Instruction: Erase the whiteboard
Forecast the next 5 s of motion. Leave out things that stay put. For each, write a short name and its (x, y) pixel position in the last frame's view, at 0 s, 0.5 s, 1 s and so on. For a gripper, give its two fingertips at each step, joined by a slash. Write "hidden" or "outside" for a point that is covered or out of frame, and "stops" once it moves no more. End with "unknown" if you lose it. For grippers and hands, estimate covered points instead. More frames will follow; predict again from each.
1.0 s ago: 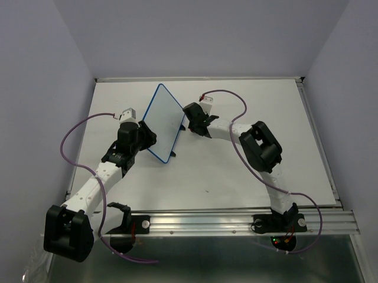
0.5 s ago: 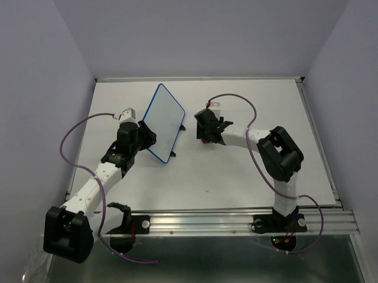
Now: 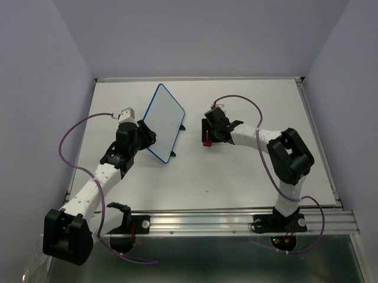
blue-framed whiteboard: (164, 123) (164, 123) (164, 123) (162, 123) (162, 122) (160, 120) (160, 119) (160, 118) (159, 117) stops
red eraser: (207, 139) (208, 139) (196, 129) (182, 115) (177, 113) (178, 111) (178, 105) (176, 103) (174, 110) (166, 120) (166, 134)
robot's right gripper: (205, 138)/(219, 137) (207, 136)/(211, 136) (194, 124)/(197, 124) (180, 112)/(183, 112) (174, 110)/(177, 110) (178, 108)/(181, 109) (179, 101)/(182, 103) (174, 99)/(177, 100) (174, 108)/(176, 109) (163, 119)/(165, 120) (164, 134)/(166, 135)

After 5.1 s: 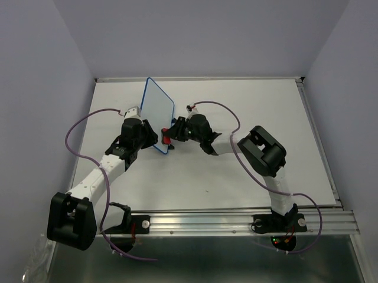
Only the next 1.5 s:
red eraser: (166, 136) (164, 139) (204, 125) (232, 152)
robot's left gripper: (150, 137)/(157, 135) (149, 138)/(158, 135) (127, 131)/(144, 122) (116, 134)/(132, 121)
robot's right gripper: (163, 134)/(165, 135) (160, 134)/(162, 135) (204, 123)/(207, 124) (233, 149)/(245, 156)

